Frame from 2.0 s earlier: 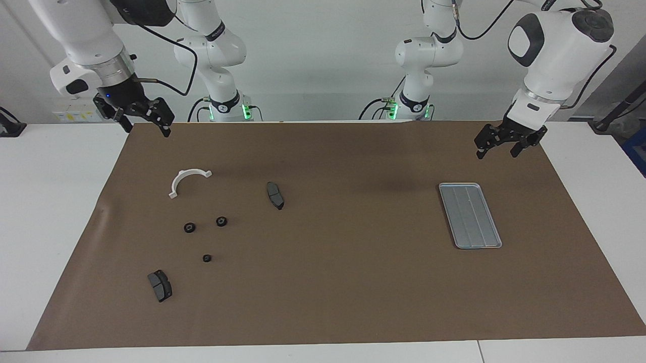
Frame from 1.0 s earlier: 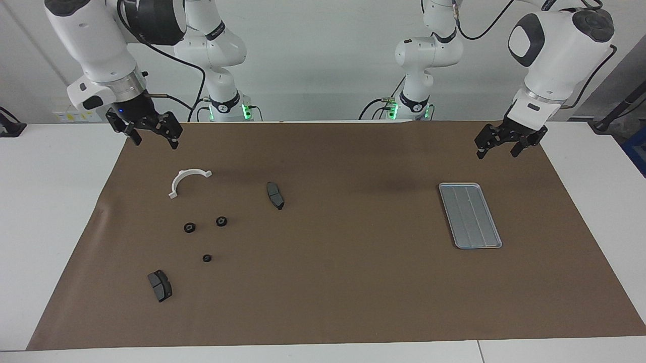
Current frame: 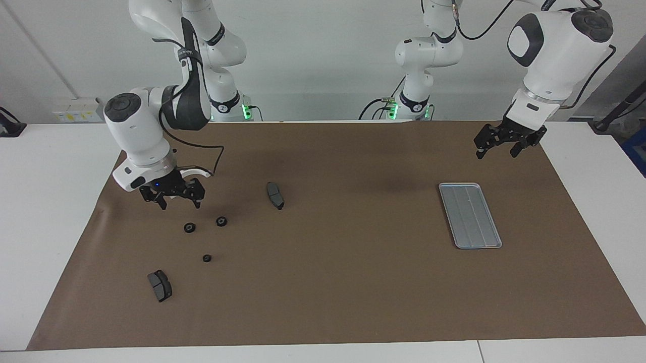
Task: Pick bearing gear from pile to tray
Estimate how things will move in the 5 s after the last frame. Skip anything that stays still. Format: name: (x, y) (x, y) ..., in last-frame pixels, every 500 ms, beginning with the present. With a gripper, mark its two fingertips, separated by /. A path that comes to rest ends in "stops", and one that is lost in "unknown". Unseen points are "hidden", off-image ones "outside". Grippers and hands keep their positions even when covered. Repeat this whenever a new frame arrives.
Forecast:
small black bearing gear: (207, 258) (207, 258) (207, 258) (207, 258) (207, 258) (207, 258) (212, 255) (275, 231) (327, 216) (343, 214) (342, 215)
robot's right gripper: (172, 226)/(203, 225) (184, 257)/(214, 255) (194, 260)/(224, 258) (197, 261)/(219, 259) (199, 261)/(216, 259) (204, 260)/(212, 259) (206, 257)/(213, 256) (263, 230)/(270, 231) (330, 214)/(336, 215) (341, 217)/(348, 218) (335, 215)/(351, 218)

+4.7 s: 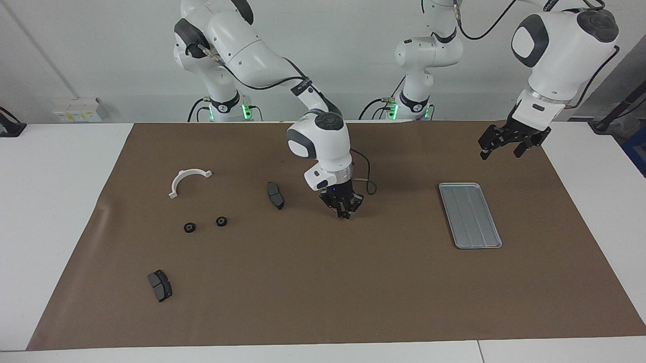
small black bearing gear: (343, 215) (342, 215) (342, 215) (342, 215) (342, 215) (342, 215) (342, 215) (342, 215) (343, 216) (363, 225) (440, 232)
black bearing gear: (189, 227) (189, 227) (189, 227) (189, 227) (189, 227) (189, 227) (189, 227) (189, 227) (188, 227) (188, 225) (227, 217)
robot's left gripper: (486, 157)/(517, 155) (456, 164)/(486, 160) (394, 187)/(424, 184) (345, 206)/(374, 205) (331, 214)/(358, 214) (329, 213)/(350, 212) (331, 216)/(347, 216) (334, 217)/(347, 217) (337, 218)/(344, 218) (357, 227)/(364, 226) (441, 234)/(448, 234)
robot's right gripper: (341, 217)/(348, 218) (331, 214)/(353, 218) (279, 211)/(309, 218) (207, 220)/(239, 224) (178, 226)/(208, 224) (174, 227)/(202, 218) (177, 228)/(201, 218) (182, 227)/(196, 222) (184, 227)/(193, 224) (181, 223)/(191, 220) (224, 211)/(234, 211)

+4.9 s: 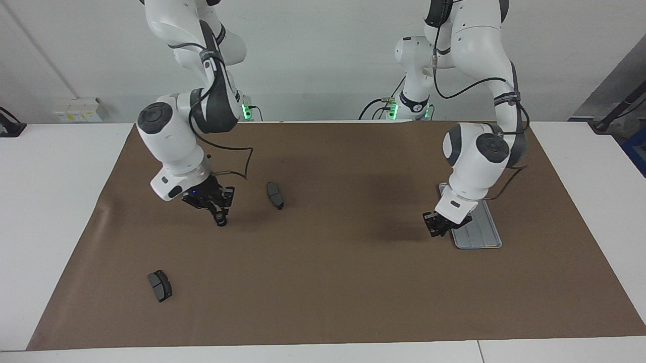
small black bearing gear: (436, 233) (472, 226) stops
black bearing gear: (220, 219) (281, 204) (325, 211) (340, 214) stops
robot's left gripper: (434, 235)/(442, 234) (471, 227)/(479, 228) (465, 224)/(486, 226) (446, 227)/(466, 228) (417, 228)/(436, 227) (377, 226)/(395, 224) (341, 221)/(358, 221) (335, 219)/(352, 219) stops
robot's right gripper: (216, 213)/(226, 212) (279, 200)/(289, 201) (329, 207)/(338, 209) (339, 212)/(348, 214) (333, 210)/(350, 214) (296, 209)/(325, 216) (228, 213)/(261, 215) (200, 226)/(230, 217) (207, 225)/(233, 215) (211, 223)/(230, 216) (212, 224)/(229, 217)

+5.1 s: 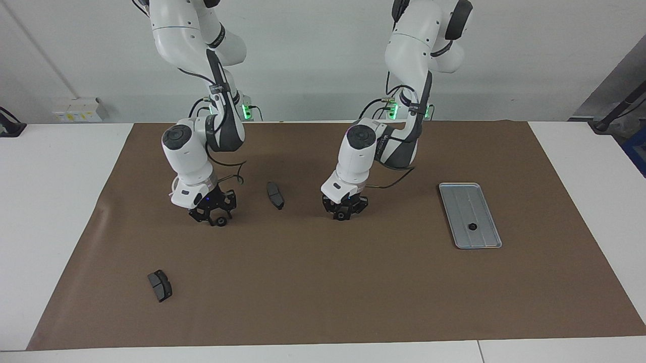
black bearing gear: (341, 216) (344, 217) (408, 234) (460, 216) (462, 203) stops
black bearing gear: (221, 221) (220, 221) (227, 219) (259, 208) (312, 204) (337, 215) (341, 221) stops
robot's left gripper: (334, 217)/(347, 218) (338, 219)/(348, 219) (409, 240)/(419, 239) (458, 216)/(469, 217) (459, 203)/(469, 204) (454, 202)/(474, 205) (436, 209)/(452, 210) (400, 216)/(415, 216) (355, 229)/(370, 229) (339, 225)/(354, 226) (337, 225)/(357, 226)
robot's right gripper: (212, 224)/(229, 217) (215, 223)/(226, 219) (218, 222)/(229, 219) (254, 208)/(264, 207) (309, 202)/(319, 203) (336, 217)/(346, 219) (339, 221)/(349, 223) (322, 219)/(349, 224) (263, 217)/(294, 223) (192, 207)/(226, 213) (131, 174)/(167, 178)

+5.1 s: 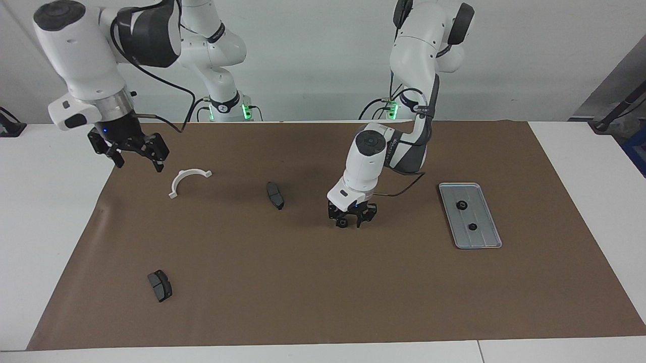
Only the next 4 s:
black bearing gear: (342, 223) (342, 223) (339, 222) (376, 236) (453, 229) (464, 222) (458, 228) stops
robot's left gripper: (337, 224)/(357, 226) (329, 220)/(347, 222) (332, 221)/(343, 222) (371, 235)/(382, 235) (456, 225)/(467, 225) (460, 219)/(471, 220) (457, 215)/(486, 218) (493, 176)/(528, 178) (496, 148)/(532, 148)
robot's right gripper: (122, 165)/(159, 169) (121, 140)/(156, 144) (122, 129)/(158, 133) (121, 130)/(157, 133) (131, 128)/(167, 132) stops

